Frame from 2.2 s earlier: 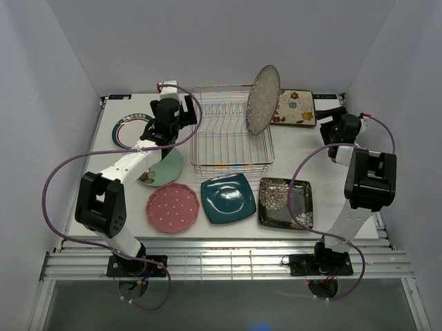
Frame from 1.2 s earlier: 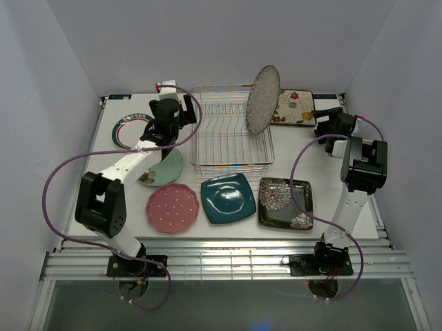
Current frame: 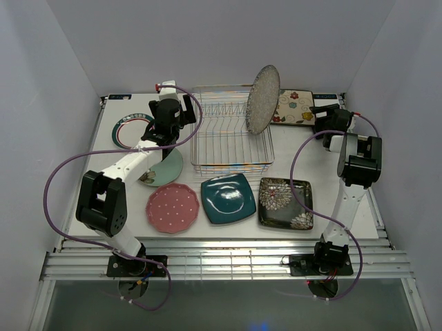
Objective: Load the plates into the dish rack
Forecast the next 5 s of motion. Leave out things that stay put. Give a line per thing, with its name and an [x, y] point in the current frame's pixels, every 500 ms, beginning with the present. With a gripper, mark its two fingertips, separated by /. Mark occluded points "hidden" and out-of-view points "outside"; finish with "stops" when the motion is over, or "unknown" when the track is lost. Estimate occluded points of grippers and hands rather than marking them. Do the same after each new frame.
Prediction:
robot's right gripper: [311, 108]/[313, 125] [309, 109]/[311, 125] [306, 114]/[309, 130] [306, 116]/[308, 132] [299, 115]/[300, 131] [299, 115]/[300, 129] [302, 117]/[302, 127] [304, 120]/[304, 127] [305, 123]/[305, 125] [308, 125]/[308, 126] [313, 126]/[313, 127]

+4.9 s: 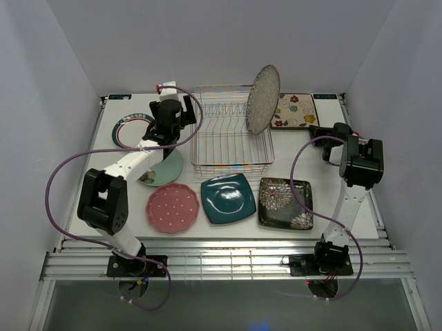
cream square floral plate: [294, 111] [298, 114] [301, 118] [302, 125] [301, 134] [302, 137] [305, 139] [308, 141] stops
robot's left gripper: [167, 113]/[189, 110] [167, 113]/[189, 110] [167, 113]/[189, 110] [170, 113]/[192, 111] [170, 113]/[192, 111] [173, 115]/[195, 113] [189, 113]/[209, 122] [231, 122]/[247, 142] [261, 132]/[271, 156] [281, 141]/[288, 165] [286, 151]/[292, 174]
robot's right gripper: [312, 126]/[312, 127] [316, 127]/[316, 128] [320, 130]/[320, 131] [320, 143]/[320, 143] [319, 151]/[319, 151] [319, 155]/[319, 156] [324, 156]/[324, 156] [328, 154]/[328, 155] stops

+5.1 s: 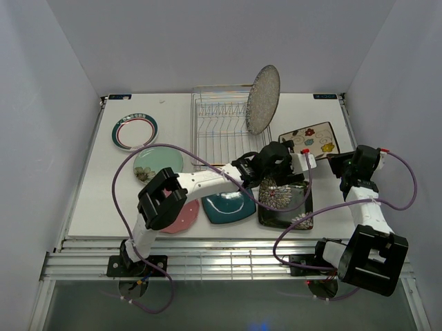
cream square floral plate: [309, 143] [308, 145] [308, 146] [310, 146] [312, 145] [316, 144] [319, 139] [321, 131] [323, 120] [322, 108] [320, 96]
robot's left gripper: [287, 153]/[293, 174] [297, 160]/[301, 177] [301, 157]/[305, 170] [303, 163]/[304, 166] [303, 163]/[304, 164] [307, 161]/[307, 161] [310, 157]/[310, 158] [312, 153]/[313, 154] [315, 144]/[315, 145] [315, 136]/[316, 136] [316, 127]/[316, 127]
robot's right gripper: [329, 155]/[329, 155] [329, 156]/[329, 156] [329, 156]/[329, 157] [331, 156]/[331, 157] [331, 156]/[331, 156] [334, 152]/[335, 152] [337, 145]/[337, 146] [339, 140]/[339, 141] [341, 130]/[341, 131] [342, 121]/[343, 122] [344, 111]/[344, 111]

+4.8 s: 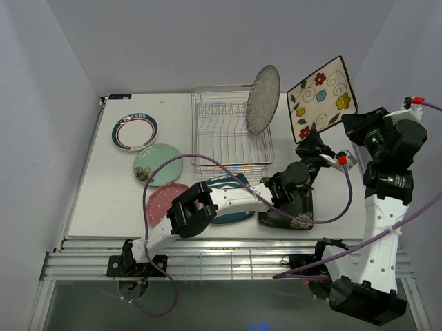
cream square floral plate: [322, 99] [315, 90] [289, 82] [268, 77] [262, 81] [263, 84] [261, 88] [258, 93] [256, 97] [253, 101] [252, 104]
robot's left gripper: [316, 130]/[317, 130] [313, 122]/[313, 122] [295, 114]/[296, 115] [270, 107]/[271, 108] [262, 109]/[263, 109] [263, 111]/[264, 111] [260, 115]/[261, 115] [258, 120]/[259, 120] [257, 122]/[257, 122] [254, 126]/[255, 126] [253, 128]/[253, 128]
robot's right gripper: [344, 115]/[344, 115] [338, 103]/[338, 103] [314, 91]/[315, 91] [285, 83]/[285, 83] [275, 86]/[275, 86] [273, 89]/[273, 89] [268, 95]/[269, 95] [264, 99]/[265, 99] [262, 101]/[263, 101] [260, 105]/[260, 105] [259, 108]/[259, 108]

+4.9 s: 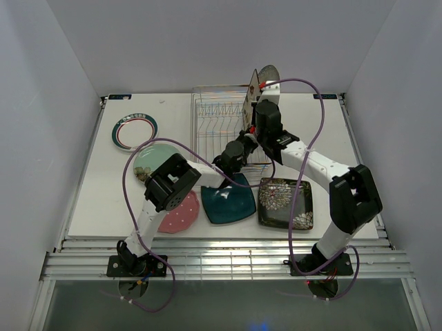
cream square floral plate: [252, 104] [251, 104] [251, 105] [251, 105] [249, 108] [251, 111] [253, 113] [255, 115] stops
robot's left gripper: [253, 127]/[254, 128] [252, 128]/[252, 128] [252, 128]/[253, 129] [252, 132]/[256, 135] [247, 133]/[257, 143] [231, 136]/[245, 149] [223, 134]/[240, 148] [220, 130]/[238, 143] [216, 125]/[236, 137] [213, 125]/[233, 136] [197, 128]/[218, 135]
robot's right gripper: [259, 107]/[259, 107] [258, 107]/[258, 107] [259, 108]/[260, 108] [260, 112]/[261, 112] [257, 115]/[259, 115] [257, 117]/[259, 117] [256, 119]/[259, 120] [259, 126]/[264, 127] [258, 128]/[269, 129] [259, 127]/[271, 128] [259, 125]/[270, 126]

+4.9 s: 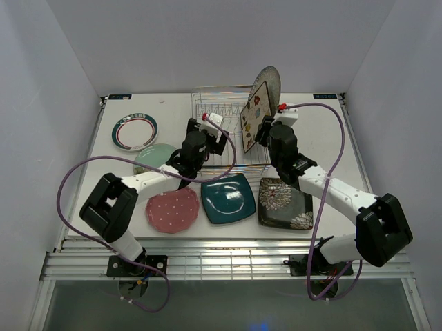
robot's left gripper: [200, 127]/[221, 136] [189, 128]/[210, 131] [182, 130]/[201, 131] [183, 133]/[198, 134] [181, 131]/[197, 131] [182, 133]/[197, 134] stops
robot's right gripper: [259, 125]/[270, 127] [256, 129]/[267, 131] [254, 136]/[264, 137] [254, 134]/[262, 135] [255, 136]/[259, 137] [258, 132]/[259, 132] [257, 131]/[257, 131] [256, 130]/[256, 130] [252, 127]/[256, 128] [247, 131]/[258, 134] [246, 132]/[264, 136]

